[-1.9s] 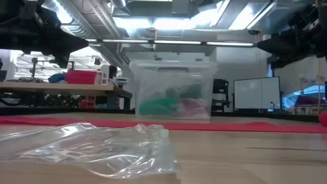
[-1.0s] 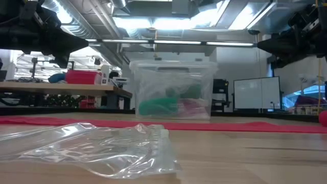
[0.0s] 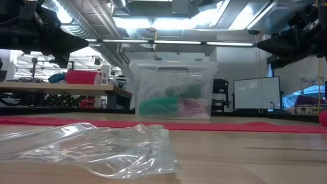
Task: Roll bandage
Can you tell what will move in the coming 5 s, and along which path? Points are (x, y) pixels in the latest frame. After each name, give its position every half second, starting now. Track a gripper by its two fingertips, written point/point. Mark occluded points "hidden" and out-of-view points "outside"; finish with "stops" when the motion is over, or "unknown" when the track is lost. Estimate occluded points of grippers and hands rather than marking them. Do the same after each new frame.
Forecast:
red bandage: (184, 125) (184, 125) (184, 125) (184, 125) (184, 125) (186, 125) (190, 125) (195, 125) (195, 125) (195, 125) (198, 125)
robot's left gripper: (88, 46)/(88, 46) (86, 10)/(86, 10) outside outside (229, 59)/(229, 59) (206, 124)/(206, 124) (171, 126)/(171, 126) (203, 84)/(203, 84) (233, 58)/(233, 58) (245, 62)/(245, 62) (244, 70)/(244, 70)
robot's right gripper: (257, 46)/(257, 46) (257, 45)/(257, 45) (256, 44)/(256, 45) (257, 44)/(257, 45) (261, 44)/(261, 45) (260, 46)/(259, 47) (259, 52)/(259, 52) (255, 56)/(255, 56) (277, 54)/(277, 55) outside (317, 118)/(317, 118)

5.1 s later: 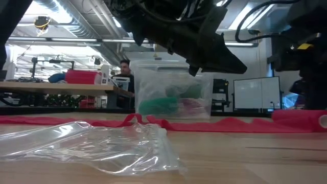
red bandage: (199, 125) (197, 125) (198, 125) (196, 125) (197, 125) (213, 126) (213, 126) (217, 125) (221, 125) (224, 124) (224, 123)
robot's left gripper: (242, 72)/(243, 71) (250, 94)/(260, 89) (245, 112)/(254, 107) (250, 113)/(258, 110) (257, 112)/(264, 108) (260, 112)/(266, 108) (260, 111)/(266, 107) (260, 112)/(266, 108) (254, 115)/(258, 108) (254, 105)/(259, 94) (259, 104)/(264, 94)
robot's right gripper: (308, 118)/(307, 118) (281, 110)/(281, 110) (277, 109)/(277, 109) (270, 110)/(270, 110) (270, 111)/(270, 111) (307, 96)/(306, 96) outside outside outside outside outside

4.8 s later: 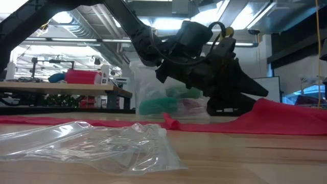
red bandage: (225, 124) (223, 123) (219, 124) (218, 124) (217, 124) (216, 124) (216, 124) (217, 124) (224, 122) (230, 119) (227, 119)
robot's left gripper: (258, 105)/(264, 95) (260, 104)/(266, 93) (254, 110)/(260, 98) (251, 109)/(256, 97) (250, 116)/(256, 105) (249, 115)/(255, 104) (248, 119)/(256, 108) (253, 116)/(261, 106) (257, 110)/(264, 101) (267, 97)/(272, 84) (260, 102)/(267, 86)
robot's right gripper: outside outside outside/(326, 125) (326, 125)/(326, 125) (325, 124)/(325, 124) (325, 123)/(324, 123) (324, 123)/(323, 123) (324, 123)/(323, 122) (323, 122)/(323, 122) (319, 119)/(318, 119) (313, 114)/(312, 114)

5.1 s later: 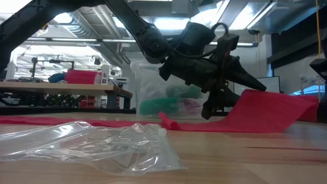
red bandage: (226, 119) (228, 118) (226, 114) (211, 92) (180, 78) (156, 68) (161, 73) (167, 78) (164, 79) (162, 80) (161, 81)
robot's left gripper: (259, 102)/(266, 87) (260, 101)/(267, 86) (269, 91)/(270, 90) (259, 36)/(259, 35) outside outside outside outside stops
robot's right gripper: (312, 114)/(311, 114) (317, 118)/(316, 117) outside outside (291, 10)/(287, 14) outside outside outside outside outside outside

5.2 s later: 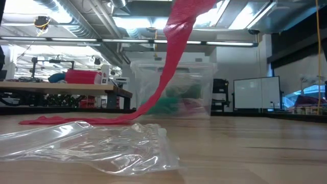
red bandage: (161, 81) (170, 72) (171, 69) (173, 72) (174, 73) (174, 72) (180, 74) (191, 80) (193, 77) (196, 75) (198, 72)
robot's left gripper: outside outside outside outside outside outside (209, 19)/(209, 19) (215, 42)/(215, 42) (218, 46)/(218, 45) (209, 32)/(212, 24) (184, 13)/(187, 6)

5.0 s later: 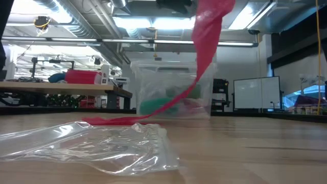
red bandage: (198, 72) (198, 77) (199, 83) (196, 83) (192, 81) (170, 77) (204, 73) (206, 70) (212, 70) (216, 69) (205, 69)
robot's left gripper: (184, 13)/(187, 6) (177, 43)/(181, 35) (204, 78)/(215, 77) (199, 92)/(212, 95) (194, 105)/(196, 106) (157, 121)/(158, 122) (181, 116)/(189, 120) (156, 87)/(161, 90) outside outside outside

